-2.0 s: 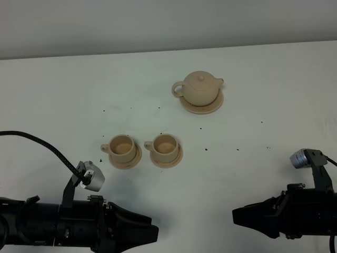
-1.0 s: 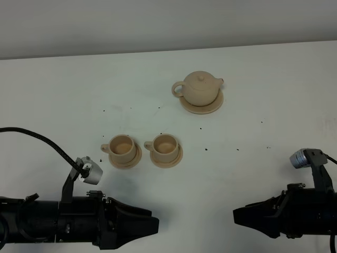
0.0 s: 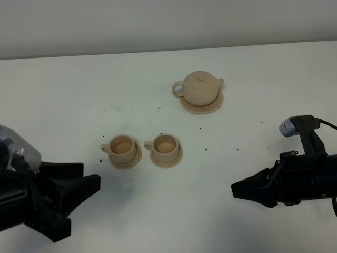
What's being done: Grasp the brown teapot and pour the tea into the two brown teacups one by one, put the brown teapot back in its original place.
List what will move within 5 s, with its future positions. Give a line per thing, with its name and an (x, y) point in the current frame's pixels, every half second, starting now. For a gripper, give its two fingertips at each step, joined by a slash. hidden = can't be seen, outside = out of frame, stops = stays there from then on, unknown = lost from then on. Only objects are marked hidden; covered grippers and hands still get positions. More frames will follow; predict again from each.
left gripper: (100, 182)/(83, 169) (35, 203)/(14, 186) outside outside outside outside outside outside outside outside outside
right gripper: (232, 191)/(244, 184) (233, 184)/(244, 177) (233, 183)/(244, 176) (233, 183)/(244, 176) (233, 183)/(245, 176) (233, 182)/(245, 175) (228, 158)/(240, 151) (201, 111)/(214, 109) (173, 76)/(185, 77) (156, 70)/(169, 70) (153, 79)/(166, 78)

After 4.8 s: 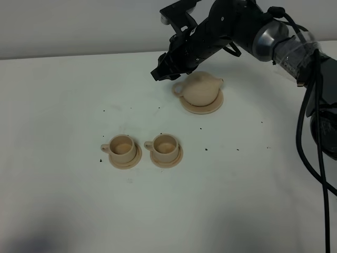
right gripper: (154, 76)/(166, 76) (152, 85)/(164, 82) (151, 92)/(164, 89) (154, 99)/(164, 100) (157, 106)/(166, 110) (158, 101)/(168, 106) (163, 108)/(175, 113) (172, 112)/(185, 116) (179, 112)/(194, 114) (182, 110)/(199, 112) (179, 109)/(198, 113)

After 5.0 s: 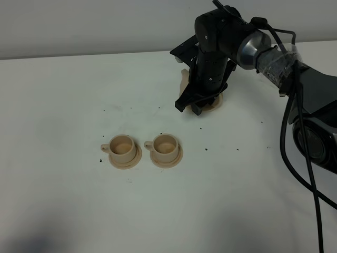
right gripper: (179, 109)/(197, 112) (184, 116)/(204, 122) (193, 105)/(212, 106) (199, 99)/(216, 98) (200, 99)/(216, 100) (201, 99)/(216, 101) (200, 101)/(214, 103) (200, 101)/(214, 102) (200, 101)/(216, 100) (199, 95)/(214, 94) (199, 95)/(214, 94)

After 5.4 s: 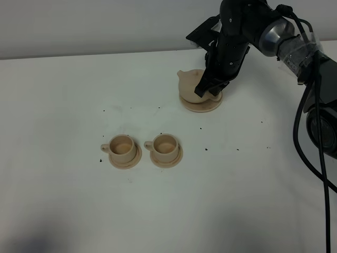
brown teapot: (197, 86) (199, 83) (195, 73) (185, 66) (162, 78) (145, 90) (152, 113) (145, 129) (147, 137) (149, 142) (148, 147)
right gripper: (199, 94)/(214, 93) (198, 89)/(214, 88) (196, 80)/(211, 79) (189, 73)/(203, 72) (168, 87)/(182, 83) (152, 104)/(167, 96) (161, 131)/(176, 121) (150, 153)/(167, 140) (150, 159)/(168, 145) (150, 164)/(168, 150) (149, 170)/(167, 154)

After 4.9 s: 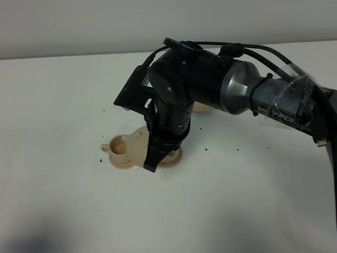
brown teapot: (148, 147) (146, 149) (149, 146) (148, 144) (148, 143) (149, 144) (150, 145) (151, 143) (151, 141) (151, 139) (151, 137)
right gripper: (149, 169)/(167, 153) (147, 174)/(165, 156) (149, 171)/(167, 153) (148, 169)/(166, 151) (149, 169)/(166, 150) (150, 170)/(167, 151) (150, 172)/(167, 151) (151, 171)/(166, 150) (152, 170)/(167, 148) (153, 169)/(167, 146) (154, 169)/(166, 145)

